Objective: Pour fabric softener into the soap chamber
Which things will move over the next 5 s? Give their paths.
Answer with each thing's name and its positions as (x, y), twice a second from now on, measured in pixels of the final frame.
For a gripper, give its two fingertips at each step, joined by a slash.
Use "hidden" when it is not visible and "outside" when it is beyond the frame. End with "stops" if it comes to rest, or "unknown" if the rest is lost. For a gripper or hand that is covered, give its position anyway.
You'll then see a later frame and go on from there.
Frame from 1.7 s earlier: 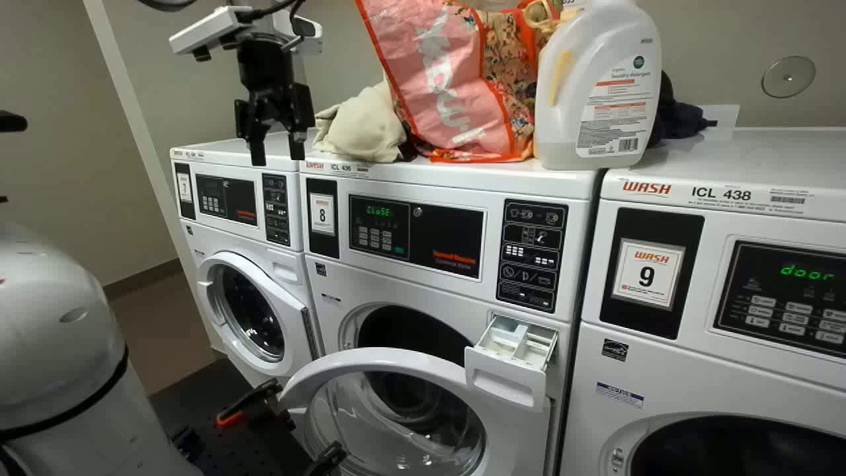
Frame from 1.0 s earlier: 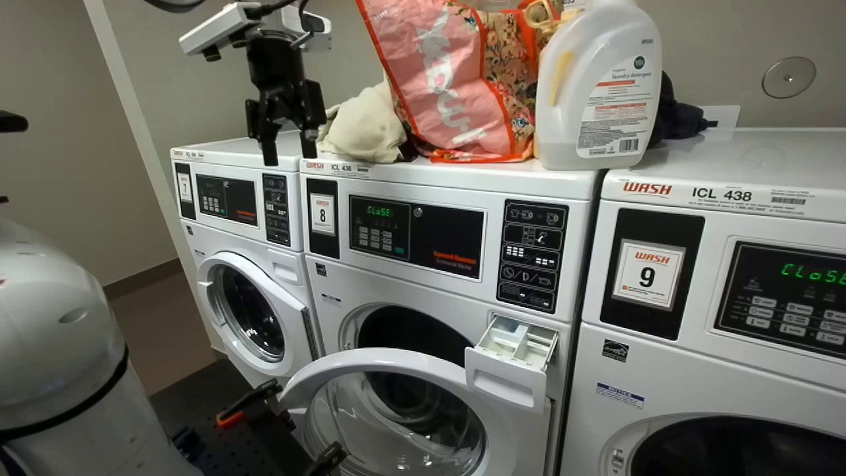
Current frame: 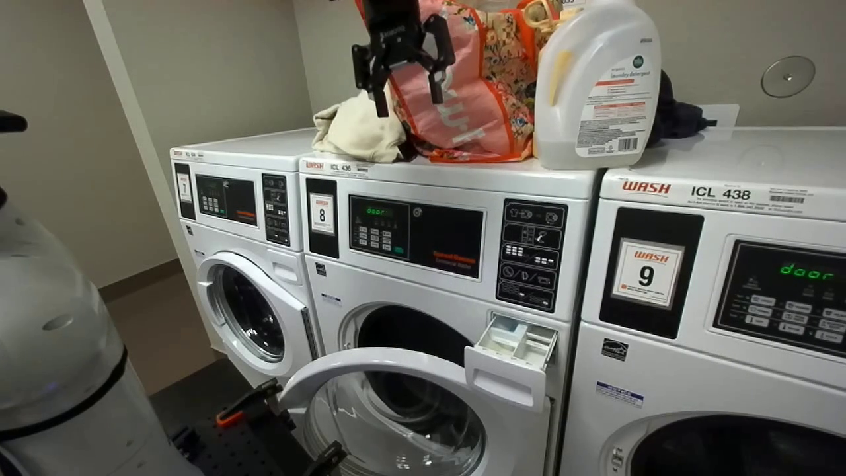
gripper: (436, 104)/(386, 117) (511, 65)/(447, 85) (566, 89)/(504, 104) (577, 76)/(514, 89) (548, 76)/(488, 81) (533, 90)/(478, 92) (554, 85)/(499, 93) (564, 82)/(509, 94) (562, 86)/(508, 98) (555, 88)/(502, 97) (544, 97)/(492, 105)

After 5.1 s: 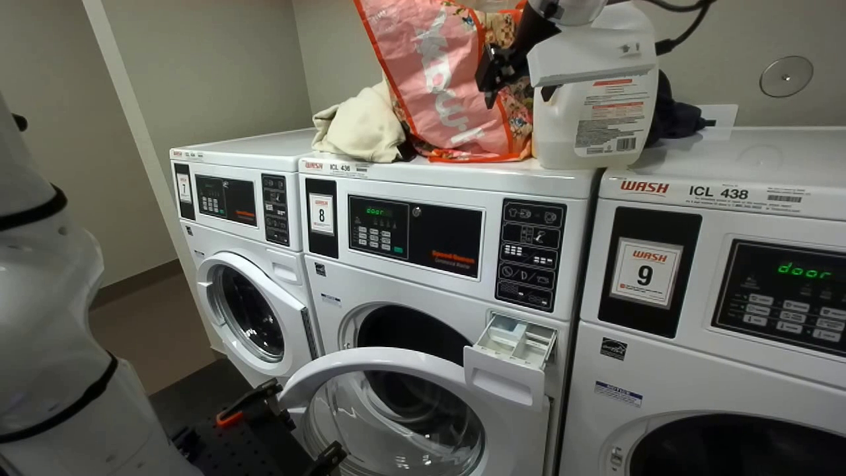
translucent white detergent bottle: (598, 83) (598, 83) (598, 83) (598, 82) (597, 82) (594, 81) (594, 81) (598, 82) (601, 81) (581, 68) (522, 78)
gripper: (543, 97)/(491, 105) (542, 91)/(492, 101) (553, 81)/(502, 94) (553, 84)/(503, 96) (555, 86)/(506, 96) (548, 88)/(525, 93) (545, 91)/(532, 93) (547, 89)/(534, 90) (550, 85)/(536, 85) (532, 62)/(517, 63) (471, 77)/(457, 76)

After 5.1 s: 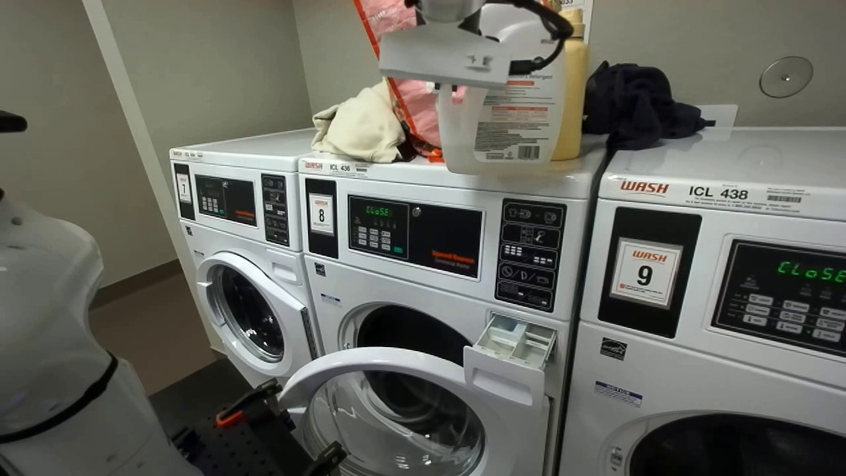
translucent white detergent bottle: (502, 85) (455, 108) (435, 138) (431, 164) (435, 188) (437, 214) (439, 241) (428, 263) (430, 260) (431, 264) (432, 268)
gripper: (454, 86)/(440, 85) (410, 103)/(397, 101) (386, 139)/(375, 134) (392, 137)/(382, 130) (407, 159)/(400, 149) (411, 176)/(405, 164) (414, 203)/(410, 191) (414, 219)/(413, 207) (428, 213)/(427, 201) (440, 227)/(441, 216) (442, 230)/(443, 219)

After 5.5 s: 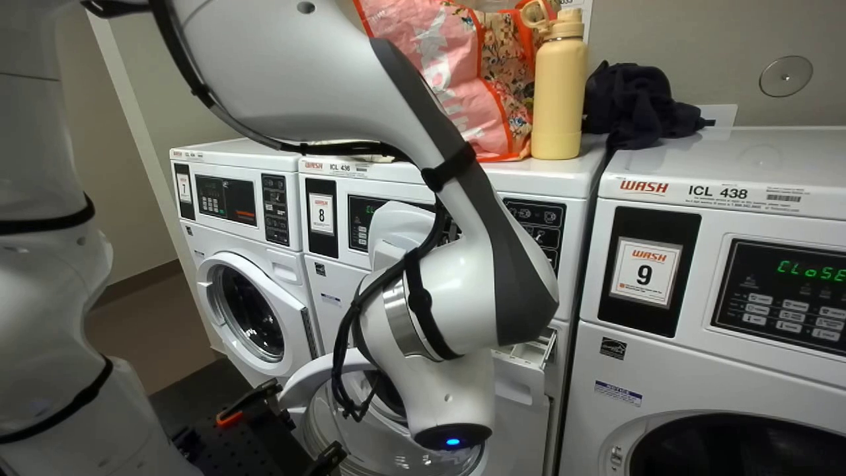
translucent white detergent bottle: (434, 271) (434, 271) (434, 271) (436, 267) (439, 262) (443, 256) (434, 219) (436, 166) (468, 87) (513, 59) (541, 72)
gripper: (444, 230)/(446, 220) (444, 231)/(446, 220) (444, 231)/(446, 220) (441, 233)/(442, 222) (432, 247)/(431, 236) (426, 249)/(422, 238) (410, 208)/(403, 198) (400, 152)/(390, 144) (423, 77)/(410, 73) (467, 46)/(454, 45) (492, 73)/(480, 74)

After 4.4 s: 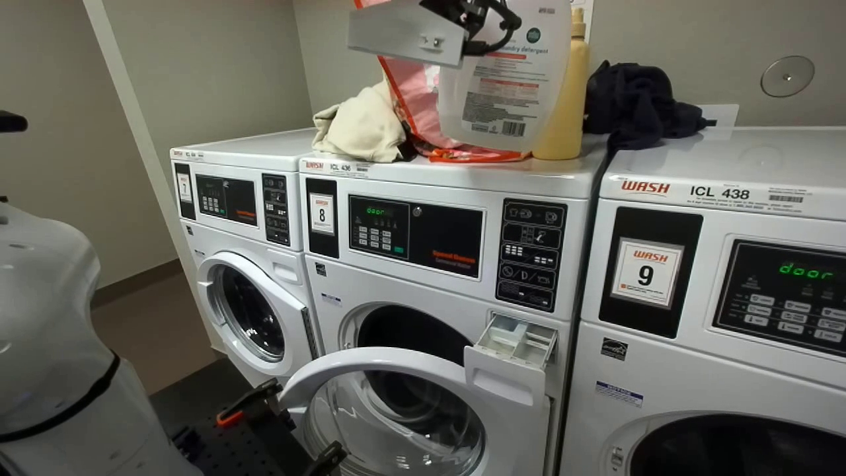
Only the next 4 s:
translucent white detergent bottle: (506, 57) (538, 69) (543, 81) stops
gripper: (459, 46)/(446, 45) (490, 67)/(478, 67) (496, 88)/(484, 89) (501, 83)/(482, 85) (518, 55)/(471, 62) (518, 41)/(467, 54) (512, 23)/(460, 43) (494, 1)/(440, 27) outside/(414, 23)

